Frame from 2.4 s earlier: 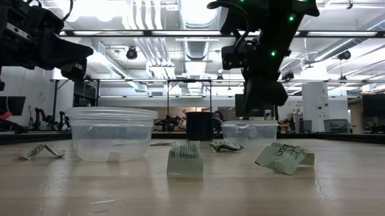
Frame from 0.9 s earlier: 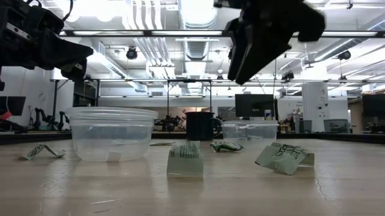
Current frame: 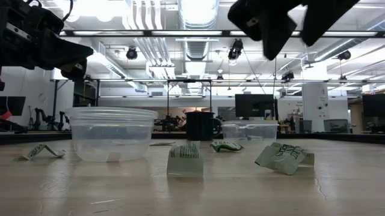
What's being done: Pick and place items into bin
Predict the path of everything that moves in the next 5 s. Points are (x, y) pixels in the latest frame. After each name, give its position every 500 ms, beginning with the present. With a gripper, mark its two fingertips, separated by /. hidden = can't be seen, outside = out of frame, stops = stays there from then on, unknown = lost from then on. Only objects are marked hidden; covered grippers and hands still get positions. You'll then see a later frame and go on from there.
crumpled paper wrapper: (285, 158) (285, 158) (285, 158) (285, 158) (285, 158) (286, 159) (286, 157) (266, 141) (253, 135) (254, 96) (252, 91)
robot's right gripper: (301, 46)/(270, 58) (303, 48)/(266, 58) (305, 84)/(267, 87) (302, 115)/(266, 115) (303, 134)/(268, 132) (301, 156)/(271, 151) (289, 156)/(279, 155) (263, 140)/(263, 140) (246, 135)/(246, 135) (251, 96)/(251, 96) (252, 87)/(252, 87)

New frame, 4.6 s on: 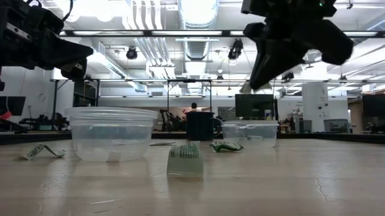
crumpled paper wrapper: (255, 86) (252, 92) (248, 97) (247, 106) (245, 129) (244, 134) stops
robot's right gripper: (252, 88)/(252, 88) (251, 90)/(251, 90) (247, 97)/(247, 97) (246, 97)/(246, 97) (247, 99)/(244, 95) (246, 99)/(243, 94) (246, 102)/(241, 98) (237, 87)/(229, 89) (230, 97)/(222, 99) (230, 124)/(220, 123) (228, 136)/(218, 134)

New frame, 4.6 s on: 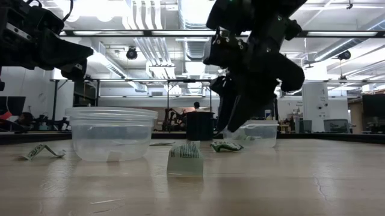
green-lettered wrapper: (227, 146) (227, 146) (227, 146) (227, 146) (227, 146) (227, 146) (223, 143) (216, 139) (212, 132) (209, 122) (224, 106)
robot's right gripper: (230, 129)/(219, 128) (228, 136)/(218, 134) (229, 139)/(220, 137) (232, 144)/(223, 141) (231, 144)/(223, 142) (233, 151)/(225, 148) (223, 146)/(222, 146) (219, 143)/(219, 143) (211, 137)/(211, 137) (211, 124)/(211, 124) (223, 103)/(223, 103)

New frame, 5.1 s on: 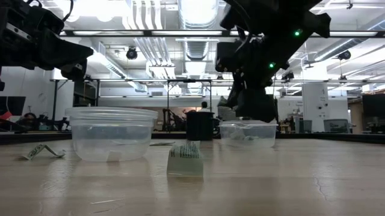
green-lettered wrapper: (227, 103) (232, 105) (236, 107) (239, 119) (240, 134) stops
robot's left gripper: (91, 63)/(91, 63) (91, 63)/(91, 63) (91, 63)/(91, 63) (91, 63)/(91, 63) (91, 63)/(91, 63) (91, 63)/(91, 63) (91, 63)/(91, 63) (91, 34)/(91, 34) (87, 8)/(87, 8) (103, 15)/(103, 15) (131, 14)/(131, 14)
robot's right gripper: (228, 104)/(228, 103) (234, 103)/(234, 103) (235, 104)/(235, 104) (236, 108)/(235, 102) (236, 109)/(235, 100) (235, 109)/(234, 100) (232, 108)/(232, 100) (227, 109)/(228, 102) (216, 104)/(216, 99) (229, 70)/(228, 71) (252, 48)/(248, 52)

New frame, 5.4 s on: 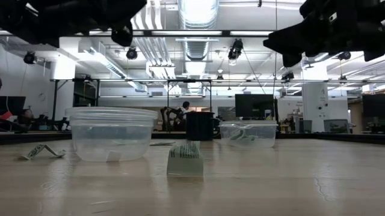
robot's left gripper: (144, 2)/(144, 2) outside outside outside outside outside outside (174, 16)/(174, 16) (198, 50)/(198, 50) (204, 43)/(204, 43) (206, 59)/(206, 59)
robot's right gripper: (265, 39)/(261, 44) (280, 32)/(275, 38) (292, 24)/(286, 30) (298, 26)/(292, 32) (305, 41)/(299, 46) (306, 53)/(301, 56) stops

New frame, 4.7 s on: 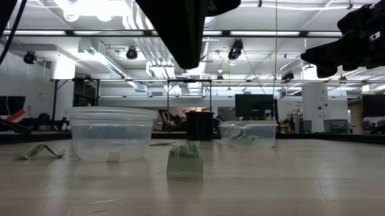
folded wrapper with fine print: (185, 159) (185, 159) (185, 159) (185, 159) (185, 159) (177, 157) (169, 151) (159, 129) (150, 111) (152, 91) (159, 86)
robot's left gripper: (199, 64)/(199, 64) (208, 60)/(206, 60) (214, 62)/(197, 59) (218, 110)/(199, 112) (217, 137)/(201, 144) (209, 158)/(197, 164) (196, 164)/(195, 164) (166, 152)/(166, 153) (165, 122)/(165, 122) (175, 77)/(175, 77) (168, 115)/(168, 115)

